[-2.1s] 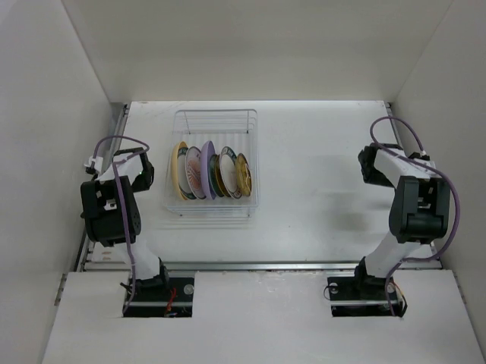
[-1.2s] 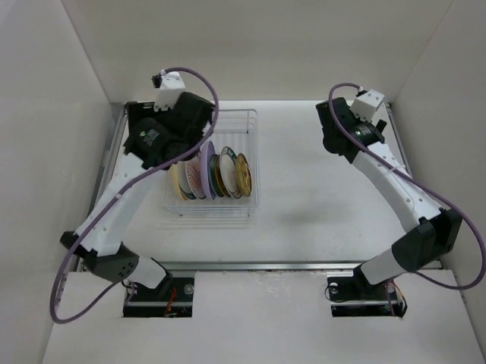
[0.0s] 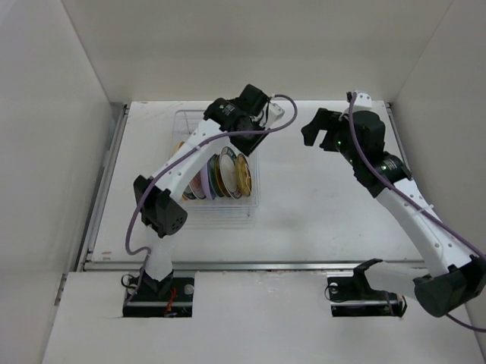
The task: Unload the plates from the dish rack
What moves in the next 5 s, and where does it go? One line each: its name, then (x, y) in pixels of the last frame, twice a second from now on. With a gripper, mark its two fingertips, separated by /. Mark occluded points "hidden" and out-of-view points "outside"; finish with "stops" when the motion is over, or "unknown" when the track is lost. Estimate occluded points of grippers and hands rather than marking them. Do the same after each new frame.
yellow patterned plate: (243, 174) (242, 176) (240, 173) (236, 156) (242, 153) (258, 152) (309, 134) (339, 150) (341, 156) stops
white plate with green rim: (230, 172) (230, 173) (229, 174) (229, 174) (229, 174) (229, 174) (229, 174) (229, 174) (229, 174) (229, 170) (232, 151)
robot's left gripper: (243, 147)/(249, 152) (235, 160)/(240, 164) (233, 160)/(236, 161) (227, 134)/(230, 135) (230, 135)/(232, 136) (238, 139)/(244, 140) (218, 129)/(245, 139) (219, 140)/(234, 150) (218, 151)/(226, 158) (225, 151)/(227, 152) (223, 130)/(225, 131)
robot's right gripper: (304, 127)/(330, 130) (312, 129)/(337, 134) (309, 131)/(335, 136) (276, 152)/(295, 149) (262, 156)/(272, 154) (264, 156)/(264, 156) (329, 136)/(329, 136) (352, 162)/(353, 163) (356, 157)/(367, 173) (364, 145)/(376, 160) (364, 140)/(378, 155)

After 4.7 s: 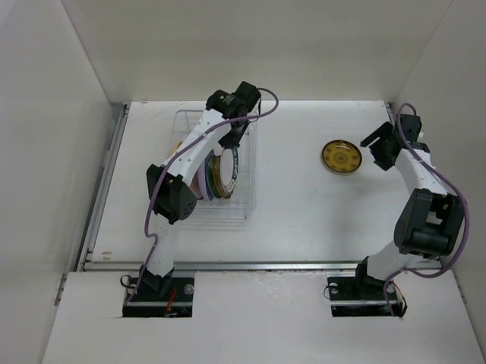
white plate with green rim: (229, 168) (234, 141) (275, 179) (295, 198) stops
yellow patterned plate: (222, 177) (222, 177) (222, 177) (222, 177) (222, 177) (222, 177) (222, 177) (222, 177) (222, 177) (221, 178) (230, 167)
robot's left gripper: (224, 146)/(226, 147) (226, 122)/(228, 123) (284, 167)/(285, 168) (283, 171)/(293, 175) (257, 148)/(272, 158) (205, 143)/(214, 150) (206, 140)/(218, 149) (213, 151)/(223, 160) (213, 163)/(217, 167) (213, 164)/(215, 165) (211, 149)/(213, 150)
robot's right gripper: (363, 145)/(375, 160) (363, 139)/(377, 153) (359, 138)/(373, 152) (358, 141)/(373, 154) (345, 141)/(361, 153) (322, 143)/(340, 150) (322, 146)/(340, 153) (320, 147)/(339, 153) (321, 148)/(339, 154) (322, 148)/(341, 154) (315, 150)/(334, 154)

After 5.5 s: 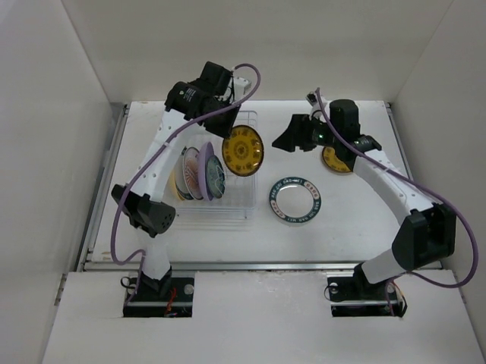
yellow patterned plate: (243, 150) (253, 158) (251, 161) (311, 139) (345, 151) (344, 155) stops
robot's left gripper: (228, 135)/(230, 136) (243, 144)/(245, 145) (232, 140)/(249, 144) (213, 127)/(241, 135) (216, 151)/(239, 166) (214, 156)/(236, 172) (213, 166)/(227, 176) (210, 158)/(224, 171) (208, 153)/(222, 166) (205, 156)/(215, 167) (207, 162)/(209, 163)
robot's right gripper: (273, 143)/(287, 141) (269, 146)/(271, 146) (268, 150)/(268, 150) (323, 135)/(323, 135) (368, 159)/(368, 159) (358, 159)/(365, 168) (349, 153)/(358, 160) (347, 148)/(356, 155) (346, 148)/(355, 155) (346, 147)/(356, 153) (348, 143)/(358, 150)

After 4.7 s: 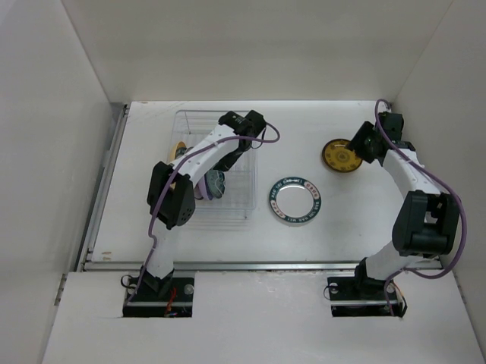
small teal patterned plate: (215, 177) (220, 171) (226, 165) (239, 159) (254, 165) (261, 162) (300, 159) (339, 157) (345, 155) stops
purple plate: (207, 171) (207, 171) (207, 171) (207, 171) (207, 171) (207, 171) (207, 171) (207, 171) (205, 167) (204, 160) (202, 154)
robot's left gripper: (206, 160)/(214, 167) (209, 161)/(211, 163) (214, 144)/(216, 146) (229, 141)/(231, 143) (244, 147)/(246, 147) (230, 139)/(253, 145) (204, 120)/(233, 129) (190, 135)/(217, 150) (194, 139)/(218, 156) (197, 152)/(209, 163) (198, 133)/(201, 136)
robot's right gripper: (347, 147)/(356, 153) (347, 143)/(357, 149) (316, 146)/(326, 149) (273, 150)/(282, 149) (267, 152)/(269, 152) (267, 152)/(267, 152) (330, 135)/(330, 135) (367, 161)/(367, 161) (357, 164)/(364, 173) (351, 155)/(359, 163) (344, 140)/(354, 146)

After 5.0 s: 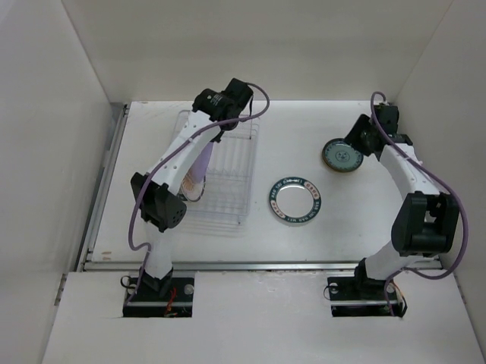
purple plate: (202, 154) (229, 136) (245, 147) (257, 157) (257, 149) (260, 141) (277, 124) (296, 121) (290, 133) stops
robot's left gripper: (198, 133)/(201, 135) (215, 118)/(218, 120) (245, 137)/(248, 137) (243, 140)/(245, 141) (242, 135)/(245, 135) (234, 130)/(250, 130) (205, 116)/(233, 120) (179, 127)/(206, 137) (186, 147)/(207, 159) (183, 149)/(199, 159) (180, 160)/(187, 165)
robot's right gripper: (344, 140)/(354, 146) (295, 130)/(306, 132) (279, 134)/(289, 136) (284, 132)/(296, 134) (278, 144)/(288, 144) (278, 148)/(278, 148) (297, 129)/(297, 129) (315, 134)/(315, 134) (307, 143)/(310, 147) (308, 129)/(319, 138) (310, 133)/(322, 141)

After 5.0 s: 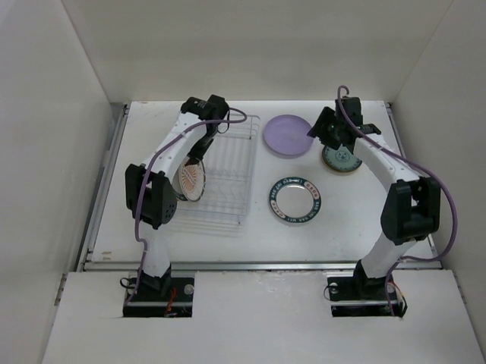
plate with orange sunburst: (191, 175) (192, 170) (200, 151) (224, 138) (236, 141) (248, 137) (282, 133) (291, 169) (295, 195) stops
robot's left gripper: (180, 160)/(187, 165) (184, 156)/(186, 157) (187, 136)/(190, 137) (210, 125)/(212, 126) (216, 129)/(218, 129) (205, 131)/(229, 135) (176, 136)/(206, 143) (152, 147)/(180, 161) (152, 147)/(176, 160) (158, 150)/(170, 157) (163, 151)/(166, 152)
robot's right gripper: (310, 134)/(322, 141) (310, 130)/(323, 136) (276, 137)/(290, 138) (246, 146)/(260, 141) (256, 147)/(256, 147) (264, 143)/(264, 143) (309, 146)/(309, 146) (314, 194)/(314, 194) (310, 199)/(322, 206) (314, 200)/(328, 206) (314, 198)/(328, 204)

